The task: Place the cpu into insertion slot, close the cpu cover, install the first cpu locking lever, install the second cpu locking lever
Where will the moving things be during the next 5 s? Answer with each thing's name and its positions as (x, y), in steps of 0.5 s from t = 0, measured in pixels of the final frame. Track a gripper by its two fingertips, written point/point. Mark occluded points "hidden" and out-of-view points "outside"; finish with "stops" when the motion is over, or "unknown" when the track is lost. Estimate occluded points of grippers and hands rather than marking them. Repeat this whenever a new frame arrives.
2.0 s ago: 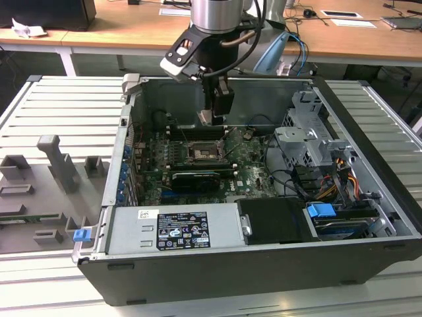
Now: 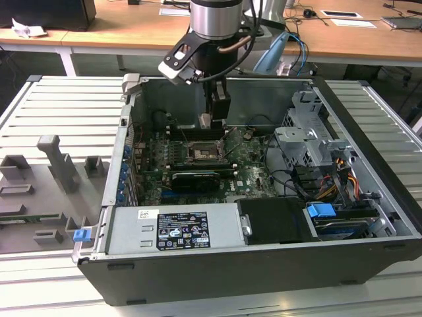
silver cpu chip: (211, 120) (211, 122) (211, 123) (210, 124) (210, 125) (210, 126) (210, 127) (210, 128) stops
gripper: (215, 131)/(211, 117) (215, 134)/(211, 120) (215, 135)/(211, 121) (215, 136)/(211, 121) (215, 136)/(211, 122) (214, 137)/(211, 123) (214, 137)/(210, 123) stops

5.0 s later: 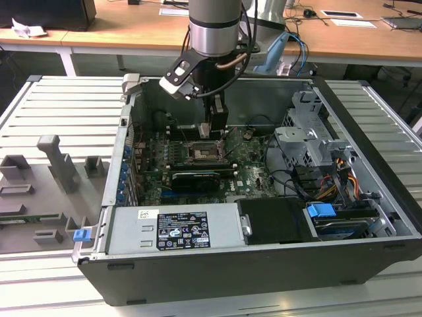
silver cpu chip: (210, 130) (209, 130) (209, 131) (209, 131) (209, 133) (208, 136) (208, 140) (207, 144) (205, 146) stops
gripper: (214, 140)/(210, 126) (214, 141)/(210, 127) (213, 142)/(210, 128) (213, 143)/(210, 128) (213, 144)/(210, 130) (212, 147)/(210, 133) (211, 150)/(209, 136) (209, 154)/(207, 140) (207, 156)/(205, 142) stops

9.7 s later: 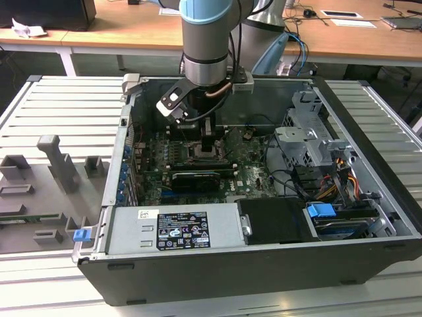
gripper: (207, 155)/(206, 143) (206, 150)/(206, 148) (206, 149)/(206, 149) (206, 149)/(206, 148) (206, 148)/(206, 148) (206, 148)/(206, 148) (209, 147)/(209, 147) (210, 145)/(210, 145) (212, 143)/(212, 143) stops

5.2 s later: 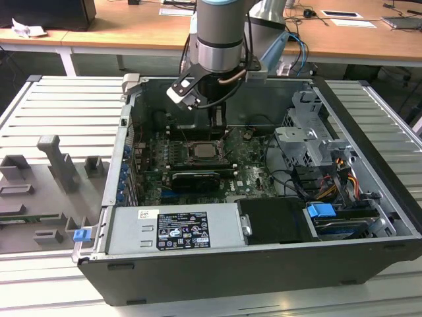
gripper: (214, 141)/(214, 141) (215, 140)/(215, 140) (216, 139)/(216, 138) (217, 137)/(217, 137) (221, 137)/(221, 137) (224, 137)/(224, 137) (227, 136)/(227, 136) (228, 135)/(228, 135) (229, 135)/(229, 134) (233, 134)/(233, 134) (240, 134)/(240, 134)

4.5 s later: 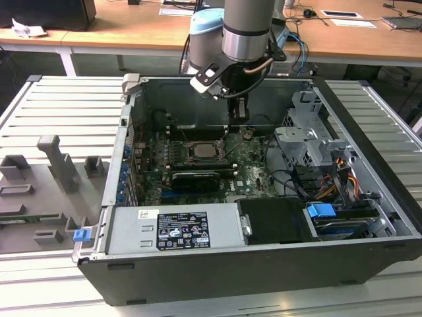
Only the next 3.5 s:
gripper: (233, 134)/(233, 134) (240, 134)/(240, 134) (247, 135)/(247, 135) (247, 138)/(247, 138) (245, 139)/(245, 138) (243, 139)/(243, 138) stops

